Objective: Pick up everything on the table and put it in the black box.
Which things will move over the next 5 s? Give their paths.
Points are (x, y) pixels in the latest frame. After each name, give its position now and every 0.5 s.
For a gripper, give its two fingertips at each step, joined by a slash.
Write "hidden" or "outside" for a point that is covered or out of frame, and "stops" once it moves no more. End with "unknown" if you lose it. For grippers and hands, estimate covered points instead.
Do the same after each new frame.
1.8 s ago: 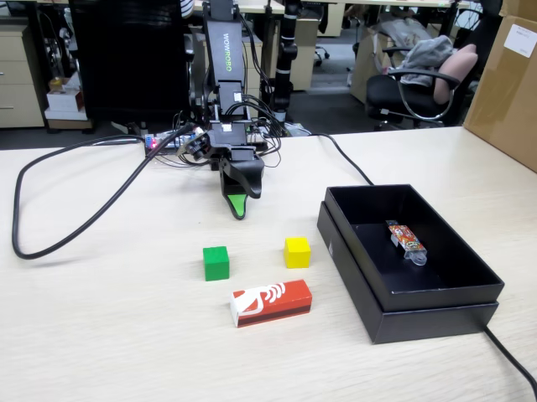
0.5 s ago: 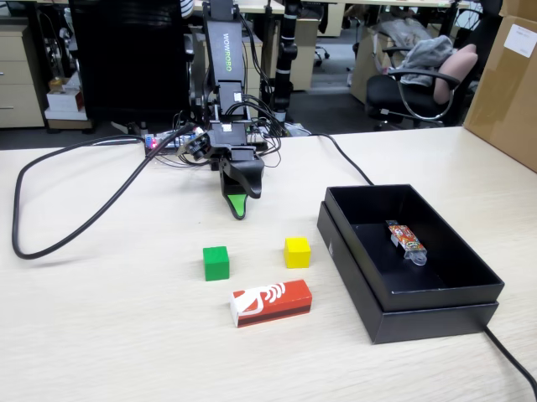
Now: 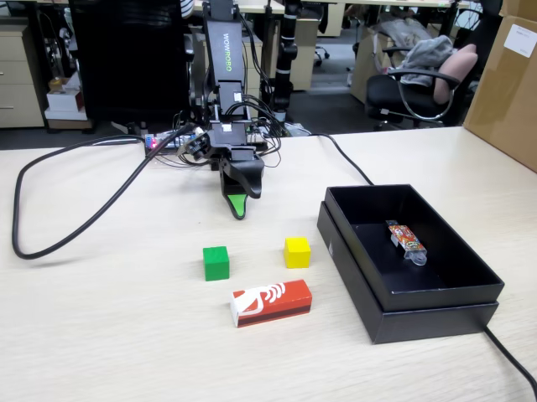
yellow cube: (297, 252) (297, 252) (297, 252) (297, 252) (297, 252) (297, 253) (324, 227) (350, 201) (366, 191) (369, 224) (371, 251)
black robot gripper: (240, 218)/(256, 197) (254, 208)/(269, 199) (272, 204)/(286, 208) (298, 225)/(313, 241) (296, 247)/(303, 265) (299, 255)/(303, 271) (323, 228)/(335, 241) (348, 201)/(366, 212) (362, 192)/(384, 199) (362, 202)/(388, 207) (366, 196)/(397, 197)

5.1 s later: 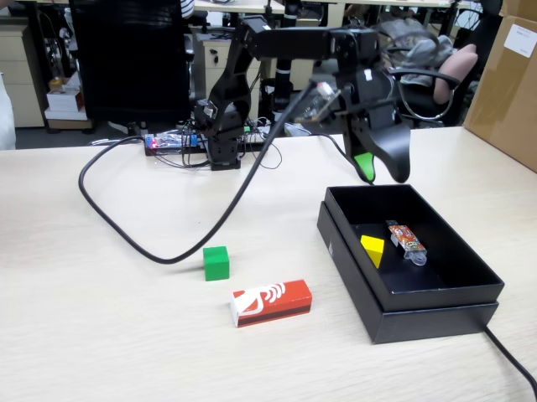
green cube: (216, 263) (216, 263) (216, 263) (216, 263) (217, 258) (218, 251) (269, 202) (369, 178) (364, 220) (374, 236) (374, 236)
black robot gripper: (370, 182)/(402, 182) (275, 194)/(291, 204) (227, 222)/(231, 236) (214, 250)/(213, 264) (216, 253)/(215, 268) (219, 249)/(220, 267) (272, 202)/(281, 216) (367, 179)/(390, 187) (361, 219)/(380, 229) (362, 216)/(394, 220) (327, 237)/(354, 244)

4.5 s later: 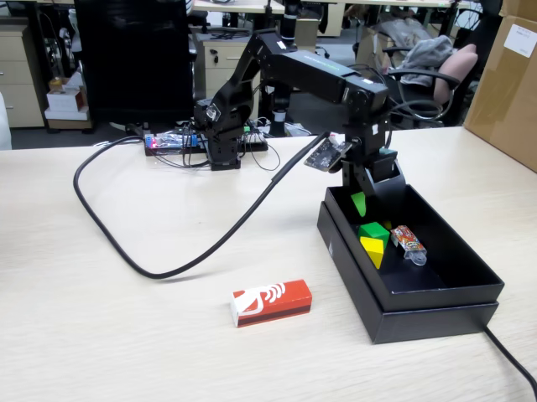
red and white carton: (271, 303) (271, 303) (271, 303) (272, 305) (272, 306) (293, 264) (339, 211) (374, 227) (403, 240) stops
black robot gripper: (362, 216)/(394, 220) (327, 237)/(354, 244) (292, 258)/(314, 269) (269, 282)/(284, 299) (267, 300)/(275, 321) (286, 263)/(296, 278) (325, 208)/(344, 217) (352, 210)/(377, 219) (370, 211)/(403, 217) (301, 203)/(328, 208) (258, 209)/(279, 213)

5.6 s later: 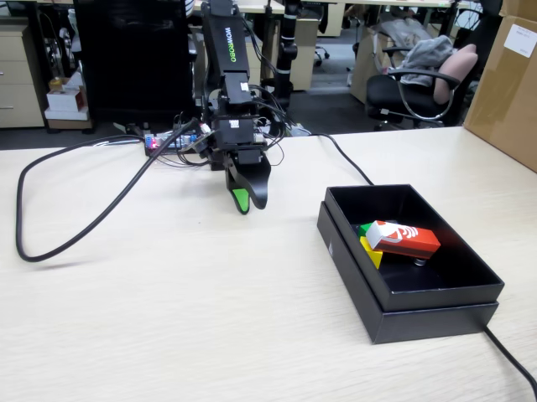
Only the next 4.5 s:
black robot gripper: (244, 213)/(261, 208) (247, 216)/(263, 203) (248, 219)/(265, 199) stops

